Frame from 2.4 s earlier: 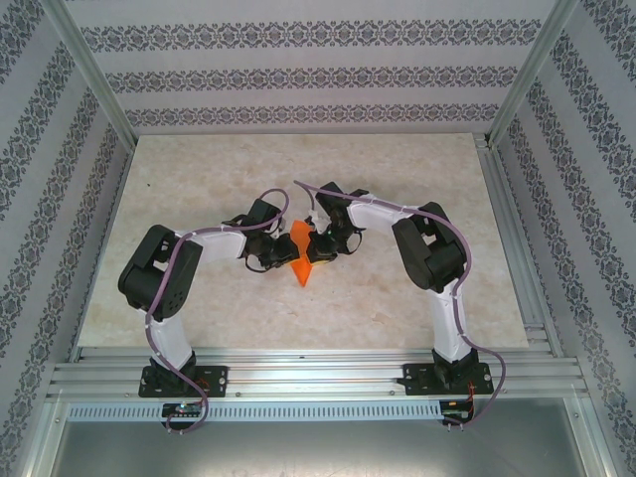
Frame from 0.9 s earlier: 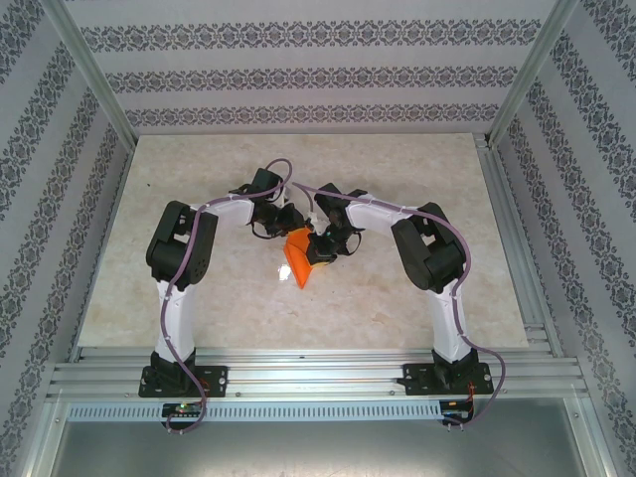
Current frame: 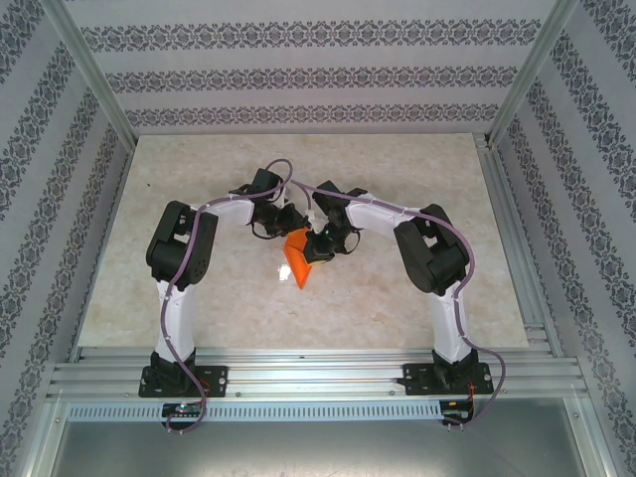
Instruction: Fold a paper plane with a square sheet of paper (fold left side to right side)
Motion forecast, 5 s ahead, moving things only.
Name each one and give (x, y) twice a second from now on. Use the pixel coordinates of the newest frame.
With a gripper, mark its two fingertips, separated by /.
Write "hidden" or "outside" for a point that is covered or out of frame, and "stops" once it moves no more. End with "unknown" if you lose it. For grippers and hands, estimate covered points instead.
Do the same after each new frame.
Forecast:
robot's left gripper: (300, 230)/(302, 229) (300, 230)/(302, 229) (299, 230)/(302, 228) (272, 214)/(276, 212) (302, 255)/(303, 254) (303, 257)/(304, 257) (299, 265)/(300, 264) stops
robot's right gripper: (307, 265)/(308, 265) (307, 267)/(308, 267) (308, 267)/(309, 267) (308, 268)/(309, 268) (308, 268)/(309, 268) (309, 268)/(310, 268) (309, 268)/(310, 268) (309, 268)/(310, 268) (310, 260)/(315, 260) (305, 278)/(307, 278) (305, 277)/(308, 276)

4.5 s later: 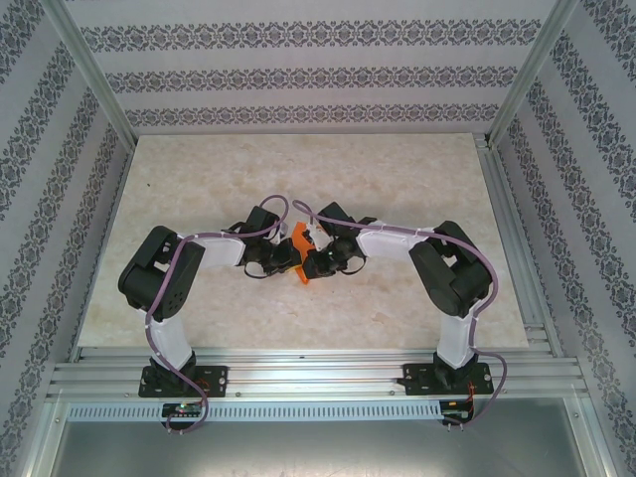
robot's left gripper: (300, 266)/(301, 265) (300, 265)/(301, 265) (300, 265)/(301, 265) (300, 265)/(301, 265) (301, 265)/(301, 265) (301, 265)/(301, 265) (301, 265)/(302, 265) (301, 265)/(303, 264) (295, 259)/(295, 259) (307, 250)/(307, 250) (305, 254)/(305, 254)
robot's right gripper: (305, 278)/(306, 277) (306, 277)/(308, 276) (299, 282)/(301, 280) (301, 284)/(303, 283) (311, 275)/(314, 274) (299, 256)/(301, 256) (307, 262)/(308, 262) (311, 265)/(313, 265) stops

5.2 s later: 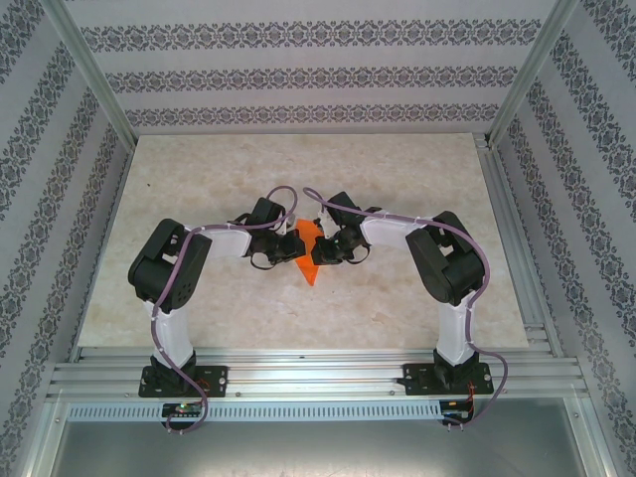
robot's left gripper: (304, 254)/(304, 254) (285, 243)/(285, 243) (278, 222)/(280, 221) (308, 242)/(309, 242) stops
robot's right gripper: (315, 264)/(317, 264) (316, 263)/(317, 263) (319, 259)/(320, 259) (321, 256)/(323, 256) (321, 255)/(323, 256) (307, 262)/(309, 263) (309, 265)/(311, 266) (315, 267)/(317, 268) (322, 274)/(324, 275) (329, 280)/(332, 281) (316, 270)/(318, 271)

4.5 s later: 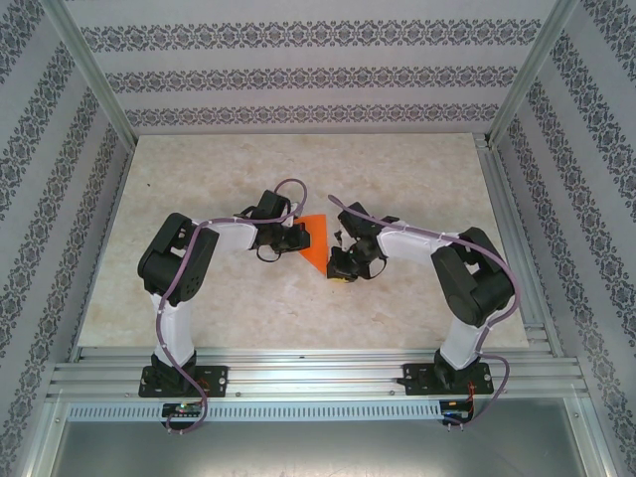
robot's left gripper: (308, 245)/(308, 245) (308, 245)/(308, 245) (295, 241)/(303, 239) (269, 227)/(283, 219) (279, 243)/(290, 233) (288, 243)/(297, 236) (295, 238)/(296, 236) (297, 235)/(297, 234) (297, 233)/(297, 233) (291, 235)/(301, 227) (281, 231)/(286, 227)
robot's right gripper: (329, 280)/(332, 280) (316, 271)/(318, 271) (332, 270)/(337, 271) (313, 245)/(318, 246) (317, 246)/(322, 247) (318, 247)/(322, 248) (318, 247)/(326, 249) (304, 258)/(316, 254) (311, 259)/(322, 255) (314, 260)/(316, 259) (312, 258)/(314, 258)

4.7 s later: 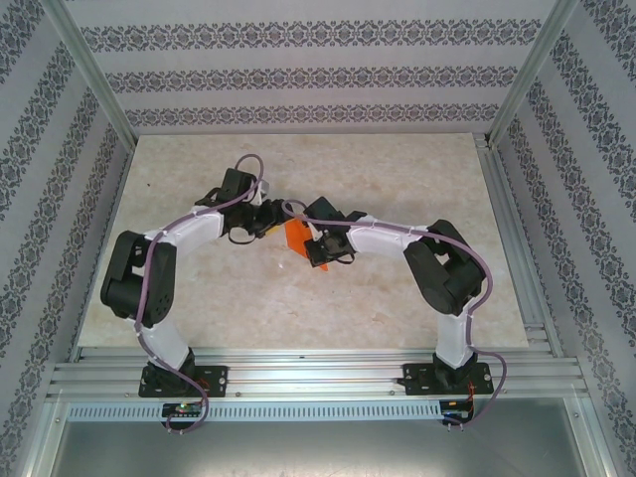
robot's left gripper: (279, 228)/(293, 218) (285, 242)/(287, 240) (298, 239)/(300, 237) (301, 241)/(304, 238) (303, 238)/(305, 236) (304, 240)/(306, 238) (304, 241)/(305, 239) (303, 241)/(305, 239) (303, 241)/(305, 240) (303, 241)/(305, 240) (301, 230)/(305, 226)

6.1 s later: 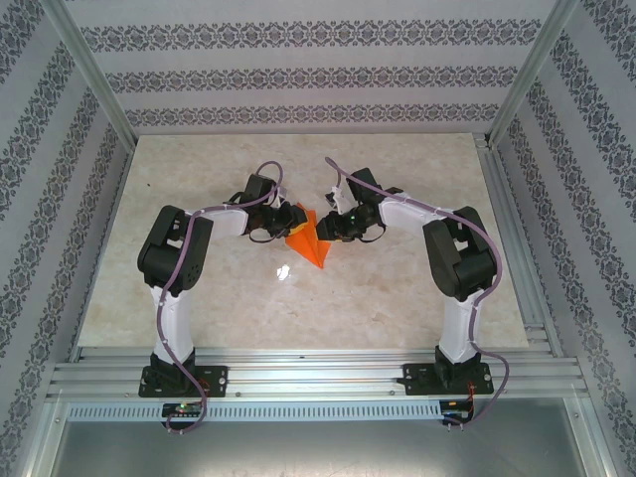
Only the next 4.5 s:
robot's left gripper: (303, 226)/(307, 222) (304, 224)/(308, 220) (305, 224)/(309, 220) (305, 224)/(309, 220) (306, 224)/(309, 220) (304, 225)/(309, 220) (291, 215)/(297, 210) (298, 225)/(302, 223) (311, 229)/(314, 227) (312, 232)/(314, 231)
robot's right gripper: (316, 239)/(323, 240) (312, 247)/(324, 248) (309, 248)/(320, 248) (310, 248)/(318, 249) (309, 247)/(313, 247) stops

